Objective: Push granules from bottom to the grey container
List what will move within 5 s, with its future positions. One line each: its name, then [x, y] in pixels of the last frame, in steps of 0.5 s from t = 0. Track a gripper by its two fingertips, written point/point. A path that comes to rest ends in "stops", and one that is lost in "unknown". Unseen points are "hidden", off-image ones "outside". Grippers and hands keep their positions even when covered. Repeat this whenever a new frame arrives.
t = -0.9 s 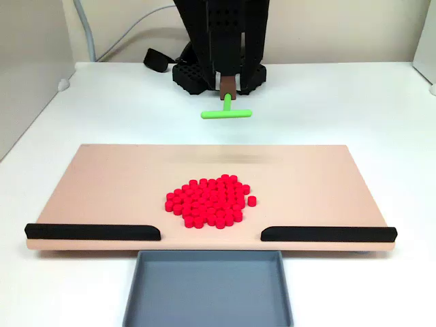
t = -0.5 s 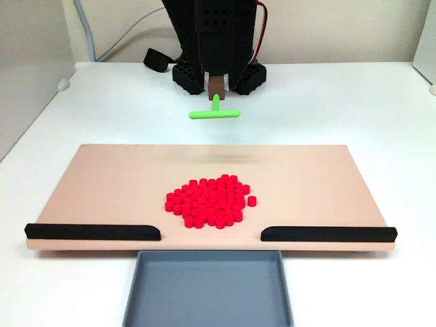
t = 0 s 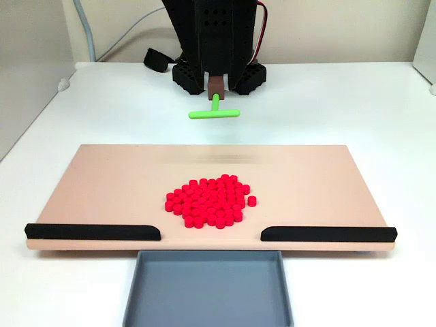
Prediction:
green T-shaped pusher with brown handle: [215, 101] [215, 101] [215, 104] [214, 108] [215, 114] [218, 131] [221, 149] [220, 155] [218, 158] [218, 164] [218, 171]
gripper: [224, 90]/[215, 90] [224, 90]/[214, 90] [224, 90]/[215, 90] [224, 90]/[215, 90] [223, 101]/[214, 101] [229, 121]/[221, 121] [230, 139]/[221, 138] [226, 142]/[217, 142] [223, 150]/[214, 149] [222, 155]/[213, 155] [221, 163]/[212, 163]

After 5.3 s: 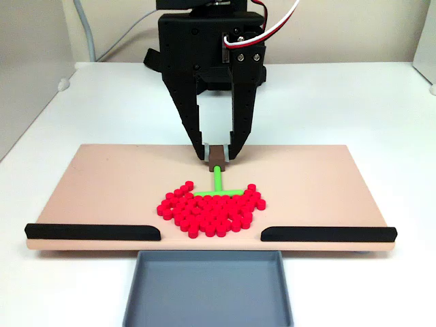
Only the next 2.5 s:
green T-shaped pusher with brown handle: [218, 174] [213, 155] [206, 131] [215, 103] [215, 105] [216, 107]
gripper: [221, 168]/[212, 168] [220, 167]/[211, 167] [218, 122]/[207, 121] [225, 93]/[215, 93] [228, 92]/[218, 92] [227, 97]/[216, 97]

